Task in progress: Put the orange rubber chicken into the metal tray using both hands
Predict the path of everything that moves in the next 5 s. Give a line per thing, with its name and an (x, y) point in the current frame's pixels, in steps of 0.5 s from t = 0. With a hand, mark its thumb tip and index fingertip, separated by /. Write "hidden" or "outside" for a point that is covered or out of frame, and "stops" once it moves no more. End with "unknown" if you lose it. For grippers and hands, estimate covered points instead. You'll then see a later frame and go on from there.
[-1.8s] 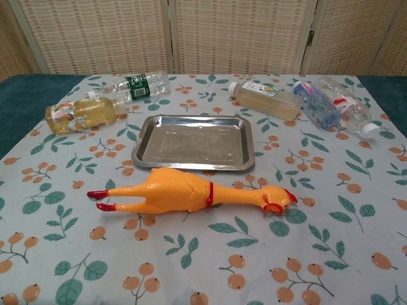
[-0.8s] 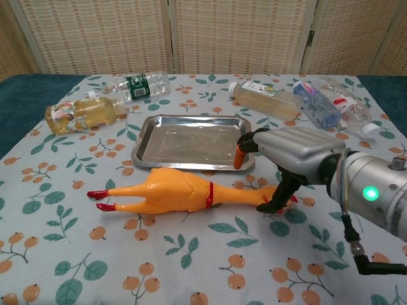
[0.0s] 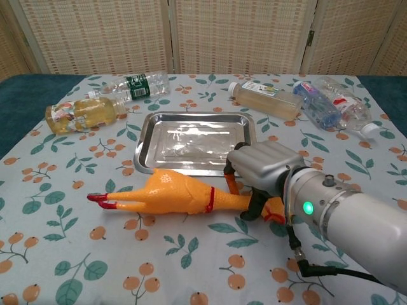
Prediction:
orange rubber chicken: (189, 196) (189, 188) (191, 159) (179, 130) (160, 121) (153, 116) (154, 117) (160, 124) (165, 122) (164, 114) (163, 107)
metal tray: (196, 143) (212, 156) stops
left robot hand: outside outside (0, 165)/(12, 98) (44, 158)/(65, 92) (93, 144)/(114, 84) (106, 127)/(113, 85) (109, 125)/(112, 87) (113, 149)/(130, 95) (120, 152)/(137, 91) (119, 142)/(131, 83) (116, 128)/(121, 78)
right robot hand: (241, 217)/(235, 195) (238, 191)/(236, 174) (234, 165)/(236, 147) (220, 141)/(225, 121) (199, 135)/(207, 115) (190, 131)/(198, 112) (191, 131)/(199, 112) (195, 130)/(204, 113) (196, 131)/(207, 114) (190, 127)/(205, 109) (183, 121)/(203, 104)

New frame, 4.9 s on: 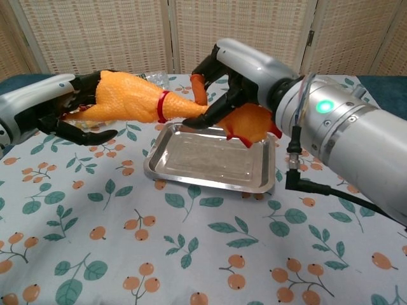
orange rubber chicken: (163, 107) (164, 108) (169, 108) (190, 98) (216, 110) (218, 134) (220, 139) (228, 134) (239, 139) (238, 146) (237, 148)
left robot hand: (117, 132)/(124, 76) (113, 118)/(116, 82) (115, 127)/(122, 80) (100, 123)/(115, 62) (67, 111)/(89, 51) (60, 119)/(82, 61) (63, 121)/(84, 64) (65, 121)/(86, 65) (68, 120)/(89, 65) (59, 119)/(83, 61) outside
right robot hand: (183, 123)/(202, 105) (185, 122)/(207, 105) (191, 123)/(218, 104) (210, 111)/(239, 95) (231, 123)/(257, 112) (234, 148)/(257, 138) (239, 151)/(258, 141) (250, 143)/(265, 131) (251, 148)/(246, 104) (260, 134)/(249, 77) (373, 138)/(348, 49)

